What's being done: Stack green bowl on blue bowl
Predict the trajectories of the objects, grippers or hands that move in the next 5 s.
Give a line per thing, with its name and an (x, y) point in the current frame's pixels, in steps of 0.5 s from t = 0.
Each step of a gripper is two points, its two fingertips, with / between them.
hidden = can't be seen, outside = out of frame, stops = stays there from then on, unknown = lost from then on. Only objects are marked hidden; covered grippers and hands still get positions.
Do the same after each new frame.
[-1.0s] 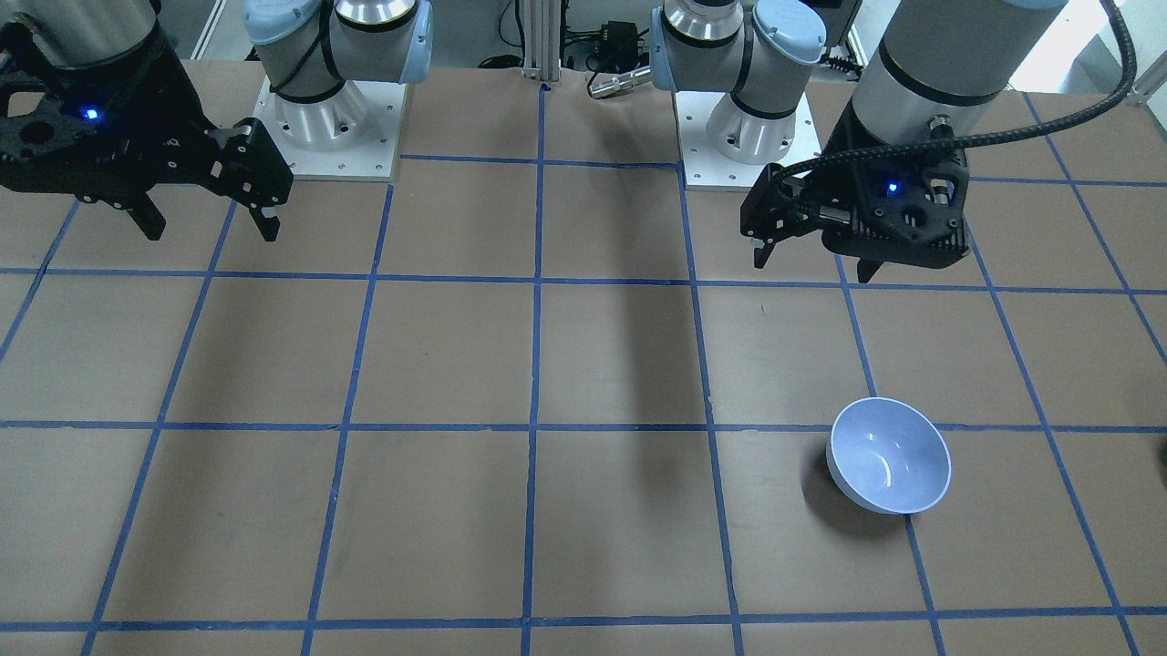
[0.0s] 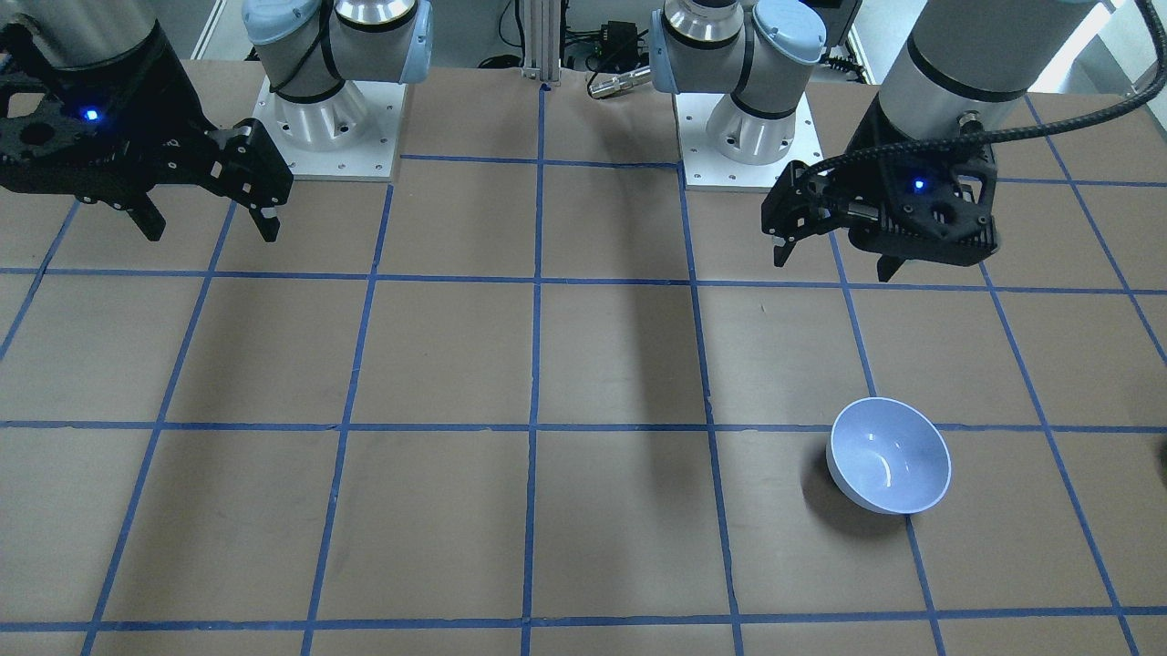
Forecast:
green bowl: hidden hidden hidden hidden hidden hidden hidden hidden hidden (1089, 435) (1024, 441)
robot's left gripper: (877, 274)/(782, 260) (997, 269)/(905, 239) (1160, 288)/(1081, 240) outside outside outside outside outside outside (1038, 380)/(1036, 376) (932, 382)/(931, 378)

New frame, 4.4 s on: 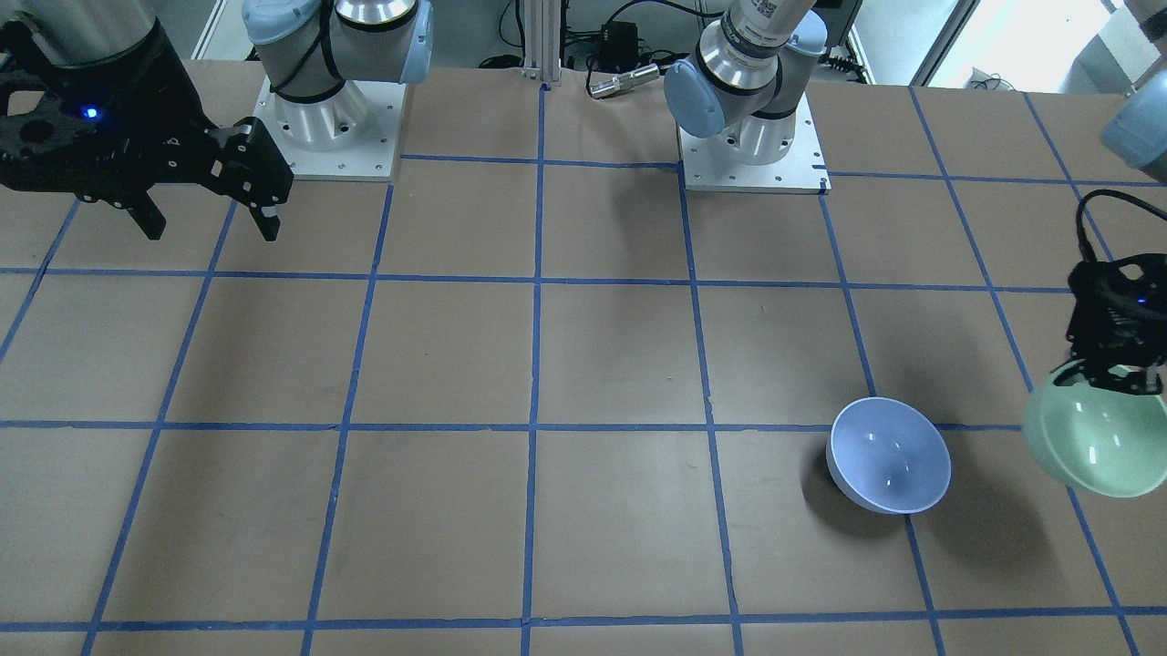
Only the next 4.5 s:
green bowl: (1098, 434) (1033, 440) (969, 447) (916, 453) (904, 453) stops
robot's left gripper: (1063, 382)/(1061, 378) (943, 379)/(941, 376) (898, 394)/(897, 391) (888, 403)/(887, 400) (901, 416)/(888, 381) (962, 367)/(923, 297) (1002, 285)/(935, 223) (883, 263)/(799, 226) (816, 264)/(727, 249) (820, 262)/(729, 249)

